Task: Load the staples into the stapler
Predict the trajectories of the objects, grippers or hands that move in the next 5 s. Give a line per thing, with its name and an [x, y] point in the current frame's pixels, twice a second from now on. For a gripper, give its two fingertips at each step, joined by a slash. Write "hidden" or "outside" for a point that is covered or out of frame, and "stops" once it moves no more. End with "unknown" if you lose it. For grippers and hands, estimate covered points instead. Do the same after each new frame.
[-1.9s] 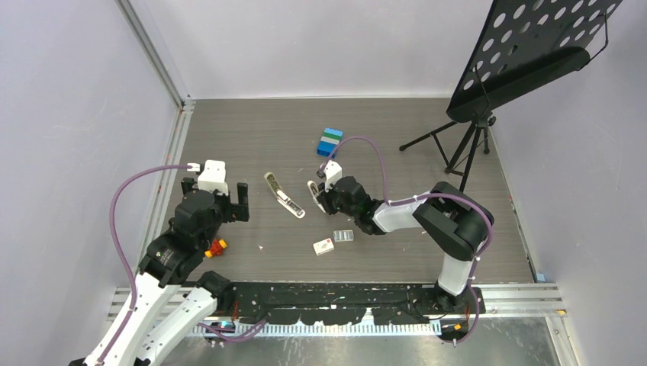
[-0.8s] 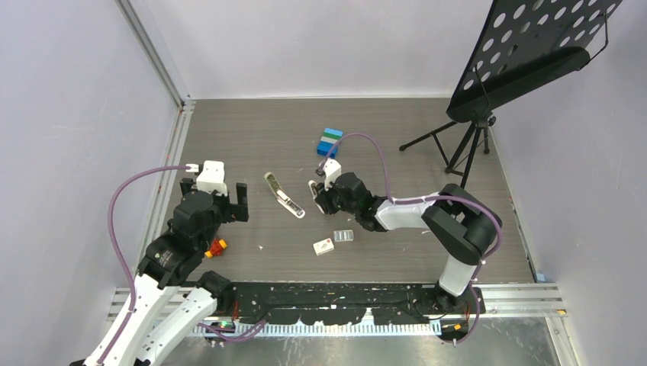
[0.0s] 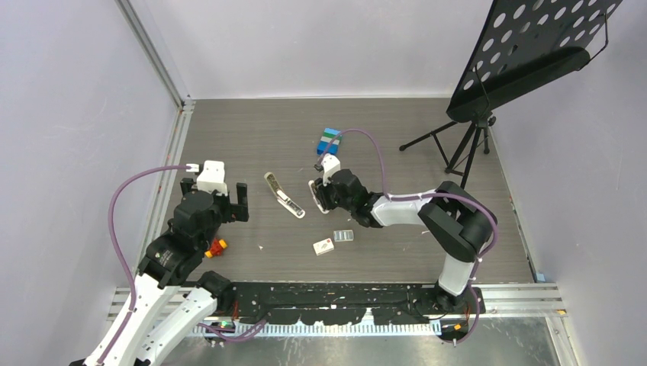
robot's left gripper: [210, 192]/[245, 195] [209, 192]/[244, 195] [209, 192]/[244, 195] [220, 192]/[254, 196] [259, 186]/[288, 185] [276, 183]/[302, 180] [291, 181]/[314, 179] [304, 179]/[319, 177] [311, 182]/[317, 181] [318, 195]/[323, 195] [308, 194]/[320, 193]
robot's right gripper: [317, 195]/[322, 191] [318, 198]/[324, 194] [319, 200]/[325, 197] [322, 206]/[328, 201] stops

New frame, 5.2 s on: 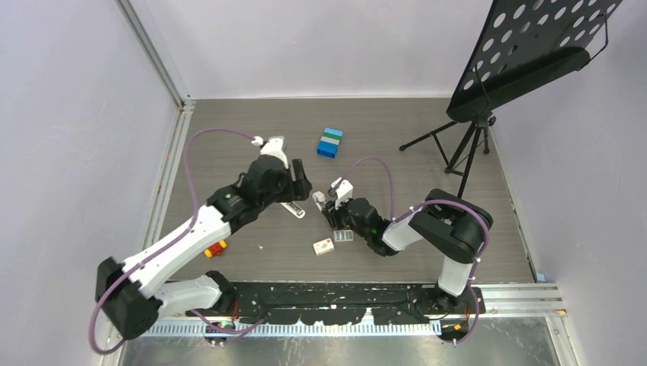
small white stapler: [320, 201] [320, 201] [320, 201] [320, 201] [320, 201] hidden hidden hidden hidden hidden [358, 182]
robot's left gripper: [288, 186]/[309, 185] [234, 191]/[267, 193] [207, 200]/[243, 203] [193, 205]/[230, 205] stops
robot's right gripper: [323, 210]/[329, 205] [319, 203]/[330, 196] [313, 193]/[325, 187] [315, 199]/[325, 193] [318, 199]/[324, 196] [321, 206]/[327, 203] [321, 206]/[327, 203] [327, 202]/[333, 199] [345, 186]/[351, 184] [357, 184]/[363, 181] [354, 190]/[370, 184]

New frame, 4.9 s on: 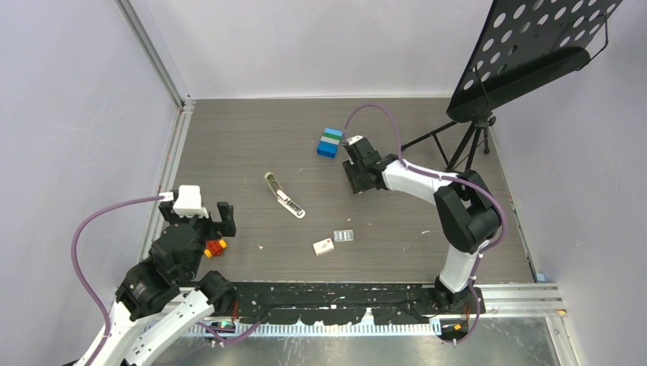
robot's right gripper: [355, 188]/[366, 183] [345, 197]/[363, 190] [339, 223]/[356, 219] [336, 229]/[349, 226] [334, 232]/[345, 230] [335, 232]/[342, 231] [336, 232]/[339, 231] [334, 233]/[341, 230] [329, 238]/[337, 234] [327, 238]/[336, 234] [333, 237]/[343, 233]

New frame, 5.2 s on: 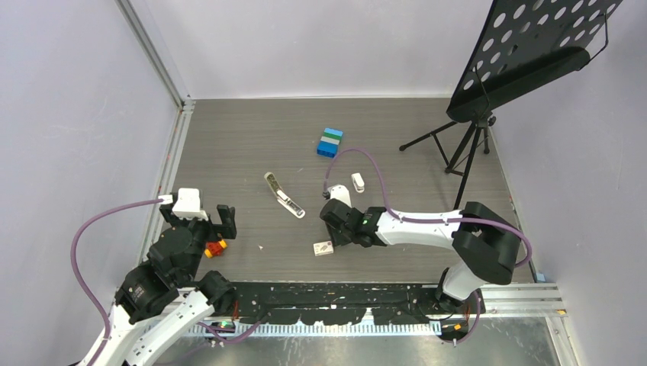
robot's right gripper: [333, 237]/[343, 233] [330, 238]/[337, 235] [331, 236]/[333, 235] [328, 232]/[330, 231] [331, 237]/[335, 234] [333, 239]/[337, 236] [339, 235]/[344, 232] stops

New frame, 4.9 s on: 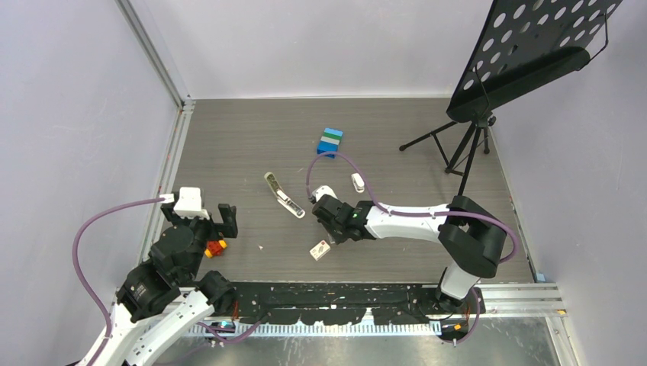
robot's right gripper: [336, 234]/[341, 230] [336, 234]/[340, 231] [337, 233]/[339, 231] [332, 212]/[334, 211] [338, 211]/[344, 207] [380, 185]/[391, 182] [391, 184]/[403, 181] [393, 180]/[405, 178] [393, 180]/[399, 180] [393, 183]/[397, 183] [389, 192]/[392, 193]

